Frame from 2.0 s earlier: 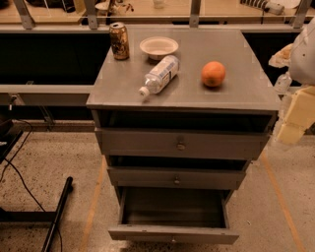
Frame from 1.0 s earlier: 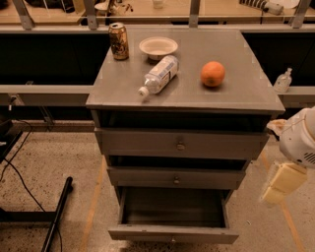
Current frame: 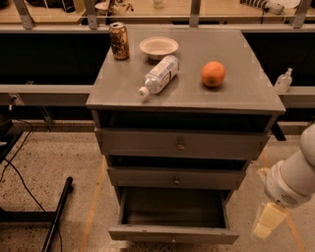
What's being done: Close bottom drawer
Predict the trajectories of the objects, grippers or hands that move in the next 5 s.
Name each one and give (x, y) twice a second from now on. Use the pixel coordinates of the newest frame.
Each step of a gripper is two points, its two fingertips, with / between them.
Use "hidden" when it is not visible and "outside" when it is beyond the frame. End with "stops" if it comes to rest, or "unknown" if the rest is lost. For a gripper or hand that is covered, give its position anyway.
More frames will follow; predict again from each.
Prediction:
robot gripper: (258, 171)/(260, 174) (246, 198)/(248, 201) (244, 206)/(246, 209) (242, 215)/(244, 218) (239, 224)/(241, 227) (229, 233)/(230, 236) (217, 246)/(218, 249) outside outside outside outside

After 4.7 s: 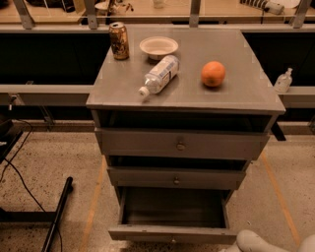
gray drawer with round knob: (174, 216) (174, 216) (174, 216) (174, 216) (174, 216) (174, 213) (174, 212) (173, 208) (173, 205) (173, 203) (173, 202)
robot gripper: outside outside outside outside (198, 250)/(198, 250) (196, 239)/(195, 242) (195, 235)/(194, 238) (191, 229)/(190, 232) (188, 224)/(188, 226) (187, 220)/(186, 223) (185, 217)/(185, 219)

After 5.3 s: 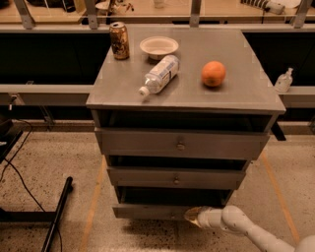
robot gripper: (185, 214)/(185, 217) (185, 213)/(185, 215) (185, 212)/(185, 214) (184, 210)/(184, 212) (184, 209)/(184, 211) stops

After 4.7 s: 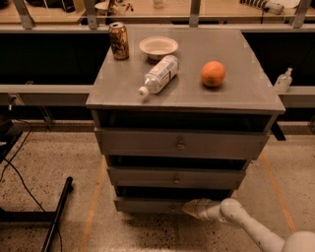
robot gripper: (183, 207)/(183, 209) (183, 207)/(183, 209) (183, 207)/(183, 209) (183, 207)/(183, 209) (183, 207)/(183, 210) (184, 208)/(184, 211) (185, 209)/(185, 212) (192, 235)/(191, 237) (194, 250)/(194, 250) (188, 246)/(188, 249) (186, 236)/(186, 239)

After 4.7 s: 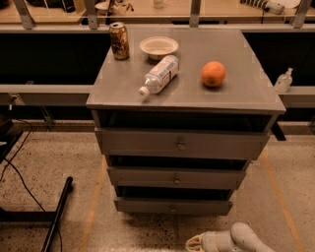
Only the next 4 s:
robot gripper: (186, 244)/(186, 247) (185, 232)/(185, 235) (186, 222)/(186, 225) (186, 214)/(186, 216) (188, 209)/(188, 212) (187, 208)/(187, 211) (186, 207)/(186, 209) (185, 208)/(185, 210) (187, 212)/(187, 214)

